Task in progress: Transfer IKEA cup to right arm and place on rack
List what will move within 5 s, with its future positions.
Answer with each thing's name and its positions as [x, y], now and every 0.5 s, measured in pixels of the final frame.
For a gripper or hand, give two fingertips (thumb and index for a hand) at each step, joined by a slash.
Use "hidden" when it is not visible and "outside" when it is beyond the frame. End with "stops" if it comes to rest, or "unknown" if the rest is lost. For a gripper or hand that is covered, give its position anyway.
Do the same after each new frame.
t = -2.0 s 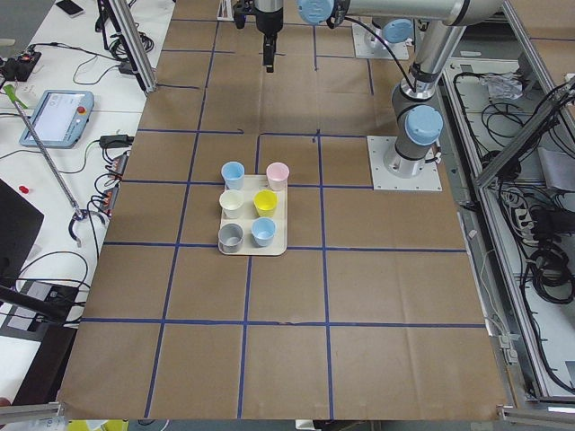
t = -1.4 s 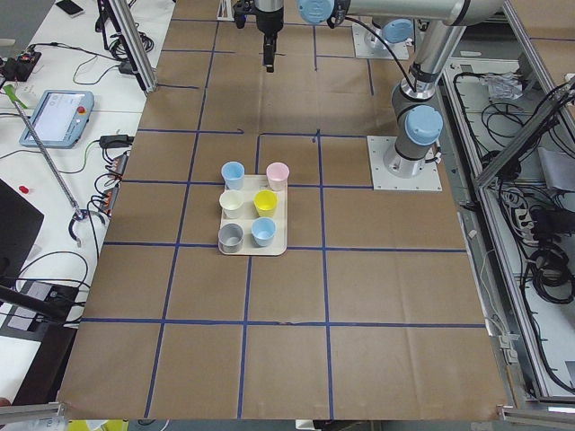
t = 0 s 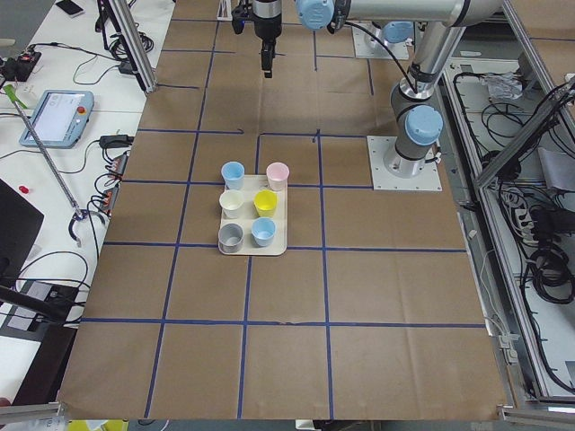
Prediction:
robot's left gripper: [264, 83]/[267, 65] [245, 101]/[248, 82] [230, 132]/[233, 111] [228, 141]/[232, 120] [232, 154]/[235, 134] [232, 165]/[235, 145] [233, 173]/[235, 153] [234, 175]/[236, 155] [235, 179]/[236, 160] [235, 177]/[236, 164] [235, 171]/[235, 170]

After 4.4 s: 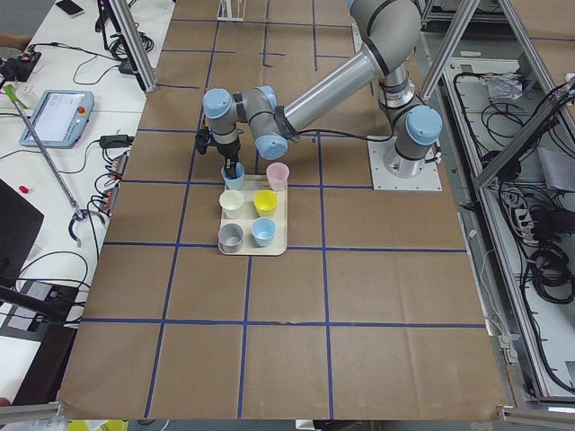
light blue cup: [233, 175] [231, 175] [229, 174] [229, 163] [230, 136] [230, 112] [227, 100] [224, 89] [224, 79] [227, 69] [230, 59]
human hand: [23, 48]/[31, 41] [23, 48]/[31, 41] [23, 48]/[31, 41] [20, 50]/[27, 43] [13, 52]/[20, 46] [7, 54]/[13, 49] outside outside outside outside outside
robot's left gripper: [235, 178]/[236, 163] [235, 172]/[235, 169] [233, 171]/[233, 170] [231, 163]/[231, 162] [231, 135]/[231, 134] [234, 106]/[234, 105] [233, 92]/[234, 91] [227, 87]/[227, 87] [227, 76]/[227, 76] [230, 66]/[231, 65] [240, 51]/[240, 51]
robot's right gripper: [279, 0]/outside outside outside outside outside outside [240, 4]/[247, 2] [247, 16]/[257, 22] [264, 29]/[273, 39] [266, 30]/[275, 40] [255, 14]/[265, 26]

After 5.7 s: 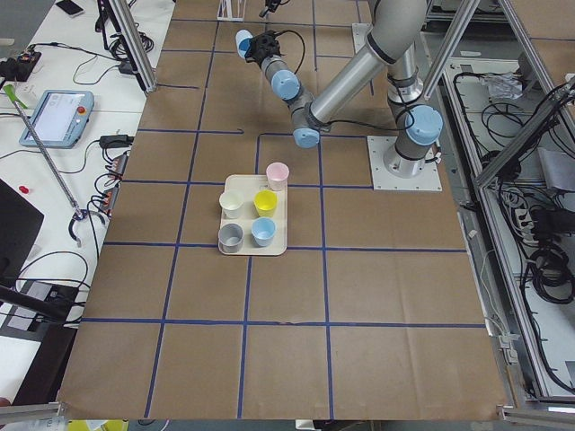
light blue cup: [244, 42] [247, 37] [250, 31] stops
robot's left gripper: [255, 41]/[255, 41] [258, 32]/[258, 32] [260, 27]/[260, 27] stops
robot's right gripper: outside/[260, 17] outside/[259, 16] [248, 6]/[259, 25] [250, 11]/[261, 30] [249, 8]/[261, 28] [249, 13]/[261, 33] [246, 13]/[258, 33] [243, 15]/[255, 34] [242, 15]/[254, 35] [242, 20]/[254, 39] [241, 21]/[253, 39]

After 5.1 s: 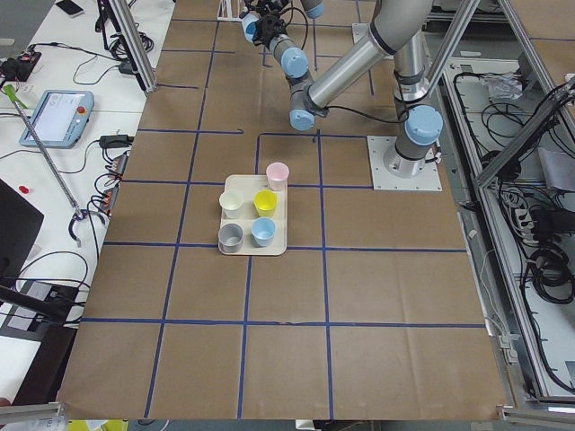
light blue cup: [251, 27] [251, 27] [251, 26] [248, 23] [245, 18] [241, 14] [238, 9] [236, 6] hidden hidden hidden
robot's left gripper: [260, 24]/[261, 24] [260, 24]/[260, 23] [260, 24]/[261, 23] [253, 29]/[266, 20] [246, 30]/[265, 14] [233, 44]/[249, 24] [226, 60]/[237, 36] [224, 74]/[228, 49] [236, 79]/[237, 57] [252, 84]/[250, 64] [268, 86]/[265, 68]
robot's right gripper: [241, 20]/[252, 38] [240, 20]/[250, 37] [240, 22]/[249, 37] [240, 23]/[249, 37] [239, 21]/[247, 35] [232, 10]/[238, 21] [228, 4]/[231, 8] outside outside outside outside

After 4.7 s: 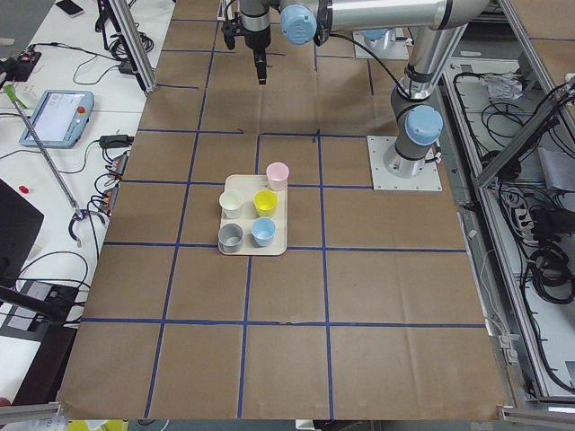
robot's left gripper: [261, 85]/[258, 65] [269, 87]/[266, 69] [266, 86]/[264, 68] [266, 85]/[265, 66] [266, 85]/[266, 66] [266, 85]/[266, 66] [266, 85]/[266, 67] [267, 87]/[267, 68] [270, 100]/[271, 82] [276, 125]/[277, 105] [278, 147]/[280, 126]

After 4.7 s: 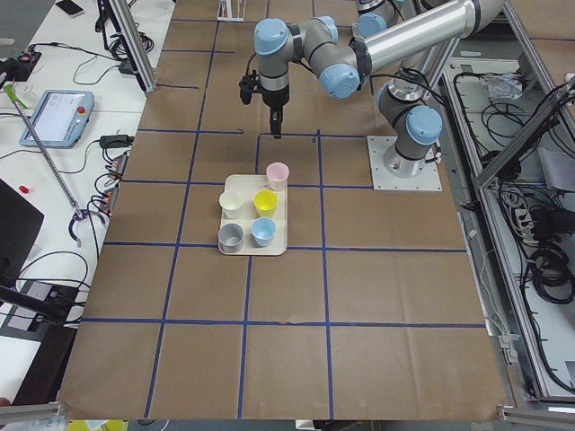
pink cup: [278, 176] [278, 176] [278, 176] [278, 176] [278, 176] [276, 177] [275, 178] [272, 177] [261, 163] [246, 149] [227, 136]
robot's left gripper: [278, 136]/[280, 116] [278, 151]/[279, 129] [276, 162]/[274, 141] [278, 172]/[276, 151] [278, 177]/[277, 157] [278, 180]/[277, 162] [277, 178]/[277, 170] [275, 172]/[275, 171] [264, 156]/[264, 156] [250, 145]/[250, 144] [230, 132]/[230, 131]
robot's right gripper: outside outside outside outside outside outside/[220, 3] outside/[228, 15] outside/[221, 16] [210, 6]/[220, 27] [210, 2]/[219, 24] [210, 1]/[219, 24]

